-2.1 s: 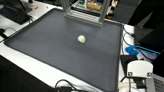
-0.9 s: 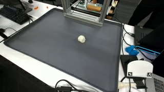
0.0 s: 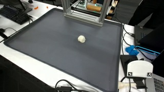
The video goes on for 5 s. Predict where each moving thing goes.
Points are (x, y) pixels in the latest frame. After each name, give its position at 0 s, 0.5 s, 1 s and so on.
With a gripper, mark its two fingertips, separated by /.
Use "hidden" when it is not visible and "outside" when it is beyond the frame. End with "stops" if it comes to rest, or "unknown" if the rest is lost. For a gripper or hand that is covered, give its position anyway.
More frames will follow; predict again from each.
wooden dough roller: (94, 6) (94, 6) (94, 6) (94, 6) (94, 6) (94, 6) (94, 6) (94, 6) (94, 4) (94, 1) (95, 2)

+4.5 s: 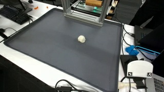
wooden dough roller: (94, 1) (95, 2) (96, 3) (94, 12) (88, 22) (83, 28) (81, 32) (80, 34) (80, 33) (81, 31) (81, 31)
black robot gripper: outside outside outside outside (83, 7)/(94, 8) (80, 11)/(90, 13) (78, 16)/(88, 18) (77, 19)/(87, 21) (77, 19)/(86, 21) (78, 18)/(87, 20) (78, 17)/(87, 19)

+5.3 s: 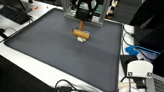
wooden dough roller: (81, 31) (81, 35) (81, 35) (82, 34) (82, 32) (83, 31) (84, 31) (84, 31) (83, 33) (84, 35) (85, 37)
black robot gripper: (78, 16)/(88, 18) (77, 21)/(87, 23) (77, 22)/(86, 24) (78, 21)/(87, 23) (79, 20)/(88, 22) (79, 20)/(88, 21) (80, 18)/(90, 19) (80, 19)/(90, 19) (80, 22)/(89, 21) (81, 24)/(90, 24) (81, 26)/(91, 26)

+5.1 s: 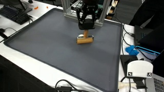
wooden dough roller: (85, 38) (84, 37) (81, 36) (81, 35) (81, 34) (82, 33) (83, 31) (84, 30) (85, 33) (85, 35) (85, 37)
black robot gripper: (82, 27)/(91, 26) (80, 24)/(90, 24) (77, 21)/(87, 23) (78, 21)/(87, 23) (78, 21)/(87, 23) (79, 20)/(88, 22) (80, 19)/(89, 20) (81, 18)/(90, 19) (81, 21)/(91, 22) (81, 23)/(91, 24) (82, 25)/(91, 25)

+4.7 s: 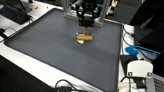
wooden dough roller: (85, 35) (85, 38) (85, 39) (84, 36) (84, 34) (84, 32) (84, 34) (85, 36) (84, 36) (84, 35) (84, 33)

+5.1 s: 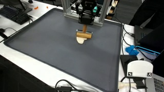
wooden dough roller: (84, 33) (84, 32) (84, 31) (84, 32) (84, 33) (85, 35) (85, 36) (84, 35) (84, 30) (85, 21) (86, 13)
black robot gripper: (81, 21)/(90, 22) (81, 21)/(90, 22) (81, 20)/(90, 21) (81, 21)/(90, 22) (81, 22)/(90, 23) (82, 23)/(91, 24) (82, 23)/(91, 24) (81, 21)/(91, 23) (81, 17)/(91, 18) (82, 10)/(92, 11) (83, 3)/(93, 4)

